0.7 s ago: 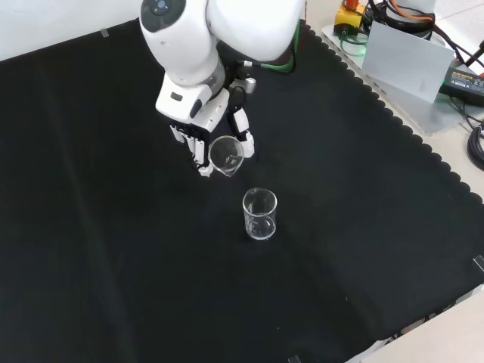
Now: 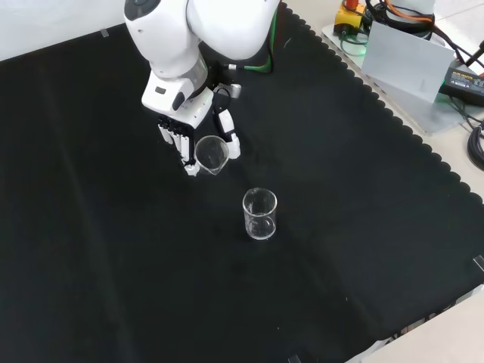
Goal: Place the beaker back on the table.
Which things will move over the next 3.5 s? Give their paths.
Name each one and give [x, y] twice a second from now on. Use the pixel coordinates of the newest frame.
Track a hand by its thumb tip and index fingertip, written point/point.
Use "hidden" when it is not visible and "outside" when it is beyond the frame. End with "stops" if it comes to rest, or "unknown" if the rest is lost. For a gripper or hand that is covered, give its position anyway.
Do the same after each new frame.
clear glass beaker: [212, 157] [212, 165] [212, 173] [211, 182] [210, 187] [208, 189] [205, 189] [203, 190]
white robot hand: [234, 155]/[193, 172] [235, 162]/[194, 180] [235, 170]/[196, 188] [233, 178]/[195, 196] [232, 183]/[193, 201] [230, 182]/[190, 199] [227, 178]/[184, 195] [225, 175]/[180, 192]

